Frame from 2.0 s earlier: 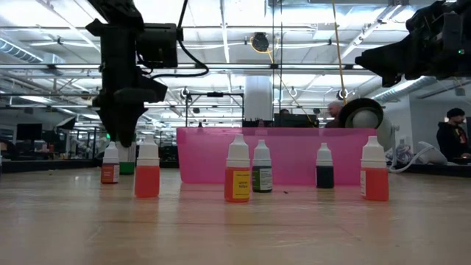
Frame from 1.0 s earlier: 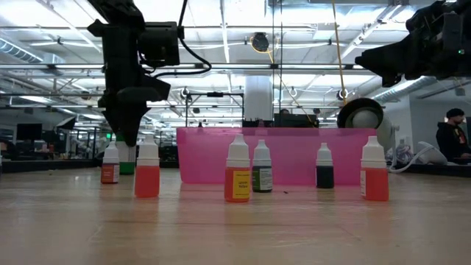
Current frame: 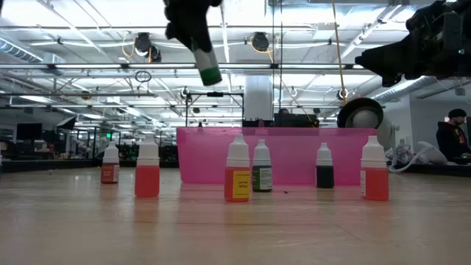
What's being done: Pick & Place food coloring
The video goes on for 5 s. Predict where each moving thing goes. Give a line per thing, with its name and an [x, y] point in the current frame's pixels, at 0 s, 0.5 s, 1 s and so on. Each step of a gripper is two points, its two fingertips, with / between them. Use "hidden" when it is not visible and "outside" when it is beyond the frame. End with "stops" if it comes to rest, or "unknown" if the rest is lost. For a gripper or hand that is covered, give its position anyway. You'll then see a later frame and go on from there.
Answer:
green-capped food coloring bottle: [205, 59] [213, 117] [217, 140] stops
robot's left gripper: [208, 61]/[212, 56] [215, 126]/[218, 125] [216, 138]/[220, 137] [213, 136]/[221, 135] [208, 87]/[210, 74] [143, 88]/[141, 83] [101, 123]/[98, 121] [3, 108]/outside [1, 146]/outside outside outside

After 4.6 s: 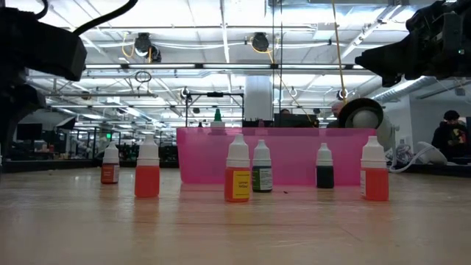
dark food coloring bottle: [0, 163] [0, 163] [0, 163] [0, 165] [0, 166] [0, 166] [0, 166] [6, 158] [110, 91] [249, 78] hidden
robot's left gripper: outside outside outside outside outside [3, 182]/outside outside outside [140, 77]/[137, 74] [270, 75]/[270, 74] [276, 151]/[277, 151]

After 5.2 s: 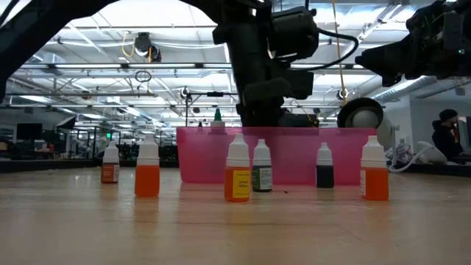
red-labeled food coloring bottle: [110, 163] [110, 163] [110, 163] [110, 163] [110, 163] [110, 163] [110, 163] [111, 158] [114, 146] [148, 97] [230, 82]
robot's left gripper: [274, 162]/[275, 162] [272, 165]/[275, 165] [273, 119]/[278, 116] [164, 108]/[163, 106] [129, 119]/[131, 116] [114, 154]/[122, 153] [109, 166]/[117, 165] [106, 170]/[114, 169] [109, 170]/[111, 169] [155, 95]/[157, 94] [242, 84]/[245, 83]

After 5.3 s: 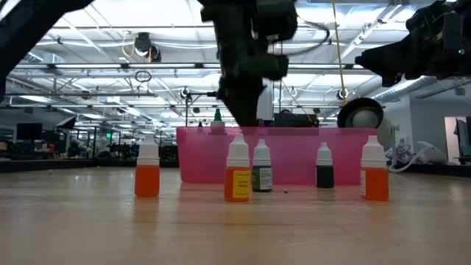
robot's left gripper: [250, 135]/[252, 134] [261, 159]/[264, 158] [262, 161]/[265, 160] [263, 160]/[268, 159] [259, 139]/[268, 135] [218, 89]/[215, 74] [189, 95]/[188, 93] [155, 117]/[152, 116] [152, 148]/[144, 148] [168, 147]/[163, 147] [164, 161]/[158, 162]

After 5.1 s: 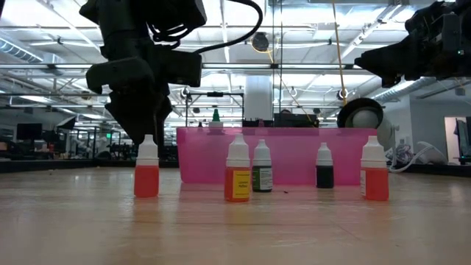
red food coloring bottle: hidden hidden hidden hidden hidden [150, 134] [187, 90] [259, 114] [247, 146] hidden hidden
robot's left gripper: [164, 161]/[158, 162] [162, 161]/[157, 162] [161, 169]/[156, 171] [157, 170]/[152, 172] [155, 171]/[152, 172] [152, 161]/[150, 161] [210, 62]/[210, 60] [264, 118]/[263, 117] [250, 157]/[249, 157] [252, 169]/[251, 170] [256, 137]/[256, 136]

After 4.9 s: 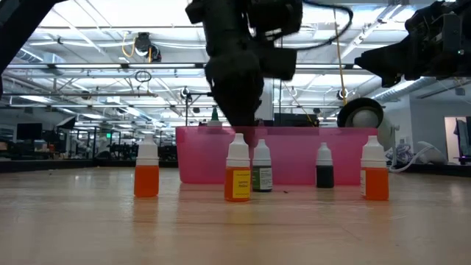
robot's left gripper: [254, 150]/[253, 150] [196, 87]/[187, 77] [173, 117]/[161, 115] [159, 160]/[139, 168] [156, 162]/[138, 168] [133, 185]/[114, 196] [139, 176]/[122, 185] [140, 177]/[122, 185] [156, 168]/[144, 172] [161, 165]/[150, 169] [163, 165]/[153, 168]

